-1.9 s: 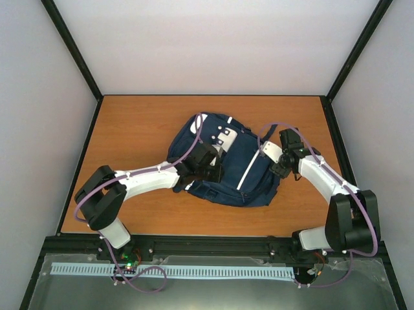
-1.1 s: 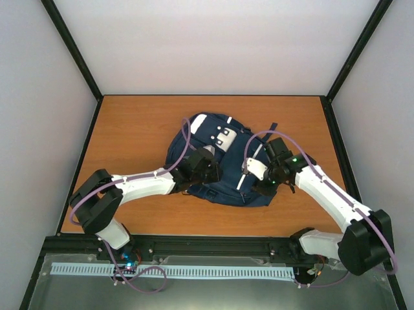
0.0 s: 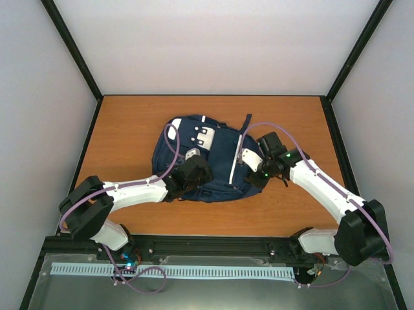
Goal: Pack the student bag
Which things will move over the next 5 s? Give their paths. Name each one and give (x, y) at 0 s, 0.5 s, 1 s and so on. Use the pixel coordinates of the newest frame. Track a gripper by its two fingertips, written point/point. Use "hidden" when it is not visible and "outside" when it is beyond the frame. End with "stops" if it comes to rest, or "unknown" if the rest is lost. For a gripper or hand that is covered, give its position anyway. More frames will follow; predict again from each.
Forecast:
robot's right gripper: (245, 181)/(251, 172) (241, 194)/(245, 185) (238, 195)/(241, 189) (237, 196)/(240, 191) (241, 191)/(241, 191) (249, 189)/(249, 189) (236, 196)/(238, 192) (233, 198)/(234, 196) (237, 192)/(237, 192) (251, 185)/(251, 185) (257, 179)/(257, 178)

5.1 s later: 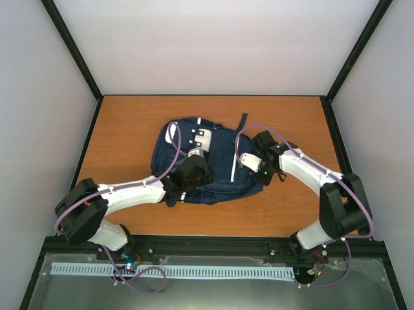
navy blue backpack: (206, 161) (208, 161) (211, 164) (214, 163) (215, 162) (215, 162) (215, 162) (213, 163) (206, 165) (199, 159) (199, 156)
robot's left gripper: (211, 171)/(211, 171) (199, 177)/(208, 175) (169, 195)/(186, 190) (161, 160)/(178, 154) (186, 173)/(197, 169) (213, 189)/(220, 186) (216, 187)/(217, 187) (213, 187)/(214, 186) (195, 190)/(196, 189) (178, 175)/(179, 174) (153, 154)/(164, 148)
robot's right gripper: (258, 177)/(258, 177) (260, 177)/(260, 176) (265, 189)/(265, 188) (248, 197)/(249, 197) (248, 197)/(248, 197) (248, 198)/(248, 197) (252, 195)/(252, 194) (259, 188)/(259, 187) (260, 183)/(260, 183) (249, 177)/(250, 177) (236, 185)/(236, 185)

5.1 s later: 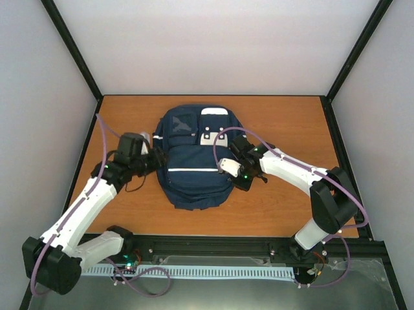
navy blue backpack: (199, 156) (199, 156) (199, 156) (199, 156) (199, 156) (200, 156) (201, 156) (201, 156) (208, 153) (213, 152) (213, 152)
robot's left gripper: (158, 163)/(170, 157) (186, 190)/(197, 183) (194, 187)/(202, 180) (197, 184)/(199, 183) (197, 181)/(198, 181) (196, 183)/(199, 180) (177, 168)/(198, 162) (148, 156)/(172, 150) (178, 165)/(200, 164) (180, 146)/(203, 149) (141, 133)/(167, 132)
robot's right gripper: (236, 185)/(236, 185) (236, 185)/(236, 185) (236, 185)/(236, 185) (236, 185)/(236, 184) (239, 177)/(240, 177) (240, 172)/(240, 172) (246, 163)/(260, 144) (248, 171)/(265, 154) (249, 165)/(267, 149) (256, 156)/(277, 142) (260, 132)/(285, 119)

